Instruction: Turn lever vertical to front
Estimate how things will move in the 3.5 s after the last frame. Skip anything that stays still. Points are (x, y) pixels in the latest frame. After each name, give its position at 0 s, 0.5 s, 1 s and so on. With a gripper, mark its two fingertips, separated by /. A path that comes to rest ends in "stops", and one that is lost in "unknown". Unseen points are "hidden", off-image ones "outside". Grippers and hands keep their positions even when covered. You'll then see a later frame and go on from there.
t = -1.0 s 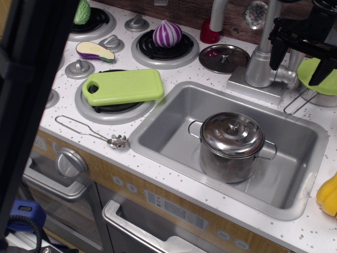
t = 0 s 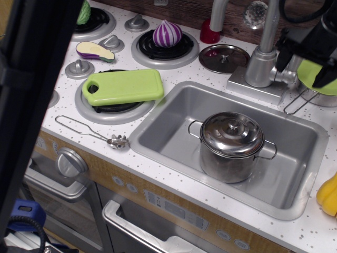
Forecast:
silver faucet lever: (294, 62) (294, 62) (294, 62) (294, 62) (291, 69) (288, 78) (287, 82) (286, 84)
black gripper: (279, 71)/(316, 87) (289, 52)/(325, 68) (285, 48)/(318, 62) (290, 50)/(311, 60) (284, 65)/(304, 72) (276, 84)/(300, 90) (274, 90)/(304, 97) (273, 96)/(306, 103)

